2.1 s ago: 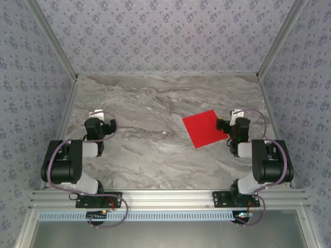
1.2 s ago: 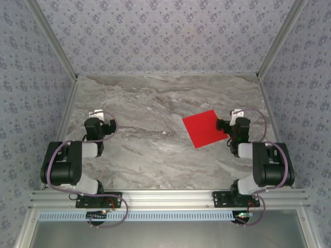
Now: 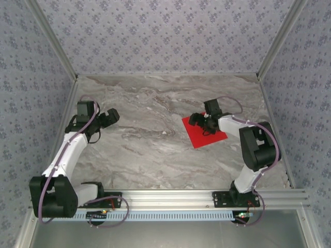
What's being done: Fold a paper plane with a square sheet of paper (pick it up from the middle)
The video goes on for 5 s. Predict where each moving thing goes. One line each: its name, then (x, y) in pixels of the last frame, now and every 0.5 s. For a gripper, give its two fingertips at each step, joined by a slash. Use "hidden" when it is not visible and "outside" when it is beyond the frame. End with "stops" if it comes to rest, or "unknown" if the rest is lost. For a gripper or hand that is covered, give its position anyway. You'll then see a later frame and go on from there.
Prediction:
red paper sheet: (204, 129) (172, 144) (172, 144) (172, 144) (172, 144) (172, 144) (172, 143) (172, 143) (171, 141) (161, 136) (164, 136)
robot's left gripper: (100, 123)/(115, 115) (101, 124)/(116, 116) (102, 124)/(117, 116) (102, 124)/(118, 116) (103, 125)/(118, 116) (103, 125)/(118, 117) (104, 126)/(119, 117) (110, 127)/(124, 118) (127, 136)/(141, 128) (138, 141)/(147, 133) (154, 143)/(159, 137)
robot's right gripper: (191, 122)/(204, 128) (161, 141)/(174, 143) (165, 141)/(180, 133) (166, 149)/(180, 140) (168, 148)/(180, 141) (170, 145)/(180, 140) (166, 143)/(180, 136) (166, 141)/(178, 136) (166, 138)/(169, 138) (162, 132)/(165, 134) (166, 130)/(167, 133)

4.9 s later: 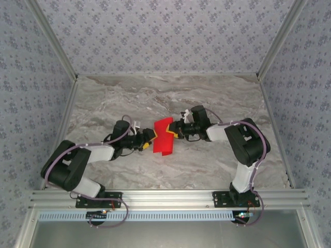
red paper sheet: (163, 136) (165, 136) (170, 138) (178, 140) (181, 141) stops
robot's left gripper: (151, 142)/(157, 135) (159, 140)/(161, 135) (164, 136)/(164, 136) (177, 137)/(177, 137) (178, 140)/(179, 140) (175, 141)/(178, 139) (161, 133)/(167, 129) (161, 132)/(167, 129) (170, 134)/(175, 132) (177, 137)/(179, 136) (178, 139)/(180, 139)
robot's right gripper: (166, 130)/(168, 133) (167, 131)/(169, 133) (171, 129)/(178, 136) (186, 135)/(197, 141) (185, 139)/(194, 145) (185, 142)/(190, 145) (186, 143)/(191, 146) stops

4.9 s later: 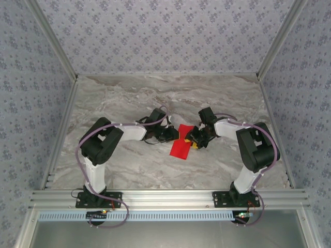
robot's right gripper: (187, 144)/(192, 148) (187, 144)/(191, 148) (186, 141)/(192, 145) (187, 138)/(188, 138) (184, 140)/(184, 140) (193, 144)/(193, 144) (188, 139)/(188, 139) (189, 139)/(189, 139) (188, 135)/(188, 135) (190, 132)/(190, 132) (193, 123)/(193, 123)

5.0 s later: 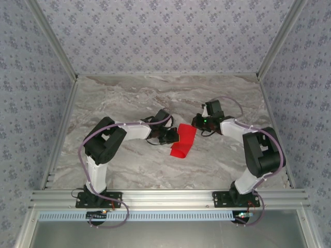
robot's right gripper: (192, 123)/(192, 123) (186, 131)/(186, 131) (196, 124)/(196, 124) (194, 127)/(194, 127) (183, 146)/(183, 146) (184, 151)/(184, 151) (190, 160)/(190, 160) (183, 142)/(183, 142) (181, 151)/(181, 151) (186, 158)/(186, 158) (189, 149)/(189, 149)

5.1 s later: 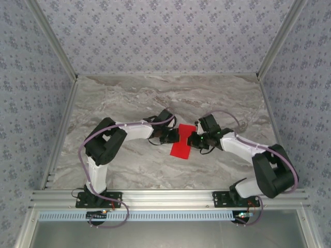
red paper sheet: (184, 142) (170, 140) (164, 138) (164, 139) (169, 141) stops
robot's left gripper: (177, 141)/(177, 141) (162, 138)/(162, 138) (157, 134)/(161, 134) (152, 137)/(157, 136) (164, 142)/(167, 141) (174, 149)/(174, 149) (173, 150)/(173, 150) (172, 149)/(173, 149) (172, 150)/(172, 149) (171, 150)/(172, 149) (169, 149)/(169, 148)
robot's right gripper: (188, 144)/(188, 144) (186, 137)/(186, 137) (175, 133)/(175, 133) (168, 131)/(168, 131) (177, 134)/(177, 134) (177, 141)/(177, 141) (175, 143)/(175, 143) (175, 145)/(175, 145) (174, 145)/(174, 145) (181, 143)/(181, 143) (197, 136)/(197, 136)

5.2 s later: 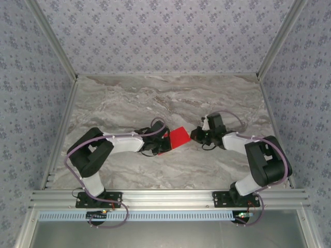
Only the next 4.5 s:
robot's left gripper: (169, 148)/(169, 148) (169, 148)/(169, 148) (174, 145)/(174, 145) (170, 146)/(170, 146) (160, 150)/(160, 150) (150, 152)/(151, 152) (122, 138)/(134, 128) (113, 142)/(128, 131) (120, 143)/(136, 134) (140, 147)/(154, 141)
robot's right gripper: (190, 136)/(190, 136) (178, 142)/(178, 142) (178, 142)/(178, 142) (178, 141)/(178, 141) (178, 141)/(178, 141) (178, 140)/(178, 140) (164, 134)/(168, 135) (153, 143)/(157, 142) (168, 151)/(173, 149) (177, 136)/(182, 137)

